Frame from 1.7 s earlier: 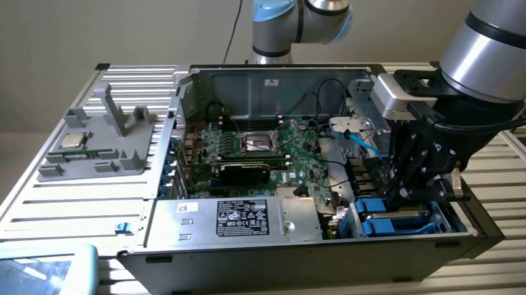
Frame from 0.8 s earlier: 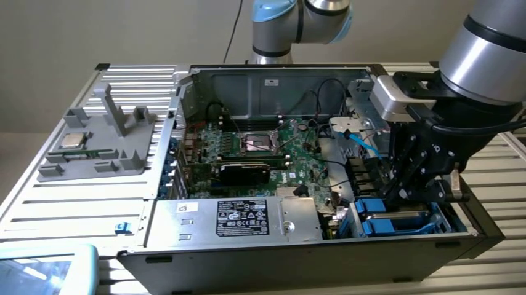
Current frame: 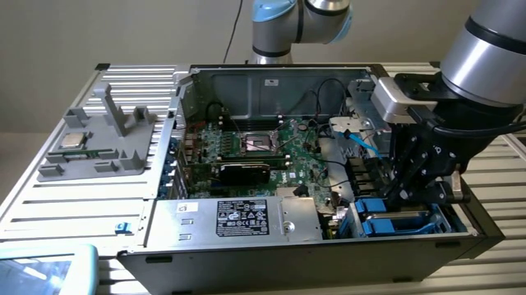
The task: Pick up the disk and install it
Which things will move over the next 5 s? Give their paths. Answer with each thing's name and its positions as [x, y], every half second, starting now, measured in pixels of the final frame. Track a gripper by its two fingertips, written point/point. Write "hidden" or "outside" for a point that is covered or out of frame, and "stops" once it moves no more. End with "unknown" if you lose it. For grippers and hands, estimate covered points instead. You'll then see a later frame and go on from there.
gripper: [394, 196]/[396, 200] [394, 197]/[395, 200] [393, 197]/[395, 200] [393, 197]/[395, 200] [392, 194]/[397, 203] [393, 190]/[400, 202] [400, 183]/[407, 196] [408, 178]/[416, 191] stops

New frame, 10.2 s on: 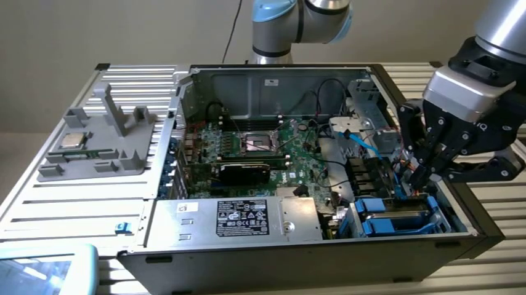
gripper: [417, 182]/[418, 183] [417, 182]/[417, 182] [415, 178]/[415, 179] [412, 173]/[412, 174] [411, 172]/[412, 172] stops

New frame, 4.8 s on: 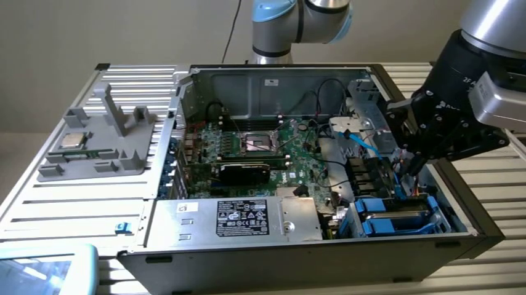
gripper: [409, 169]/[410, 169] [410, 169]/[410, 169] [410, 169]/[410, 169] [410, 169]/[410, 169] [410, 169]/[410, 169] [410, 169]/[411, 169] [410, 169]/[411, 169] [411, 170]/[412, 170] [415, 172]/[415, 172] [417, 177]/[418, 177] [416, 179]/[416, 179]

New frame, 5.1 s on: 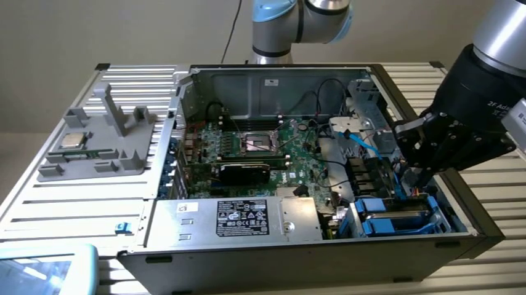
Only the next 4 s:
gripper: [415, 180]/[416, 180] [411, 184]/[412, 184] [409, 188]/[409, 188] [407, 191]/[407, 191] [406, 193]/[406, 193] [407, 192]/[407, 192] [411, 191]/[411, 191] [410, 193]/[410, 193] [414, 186]/[415, 186]

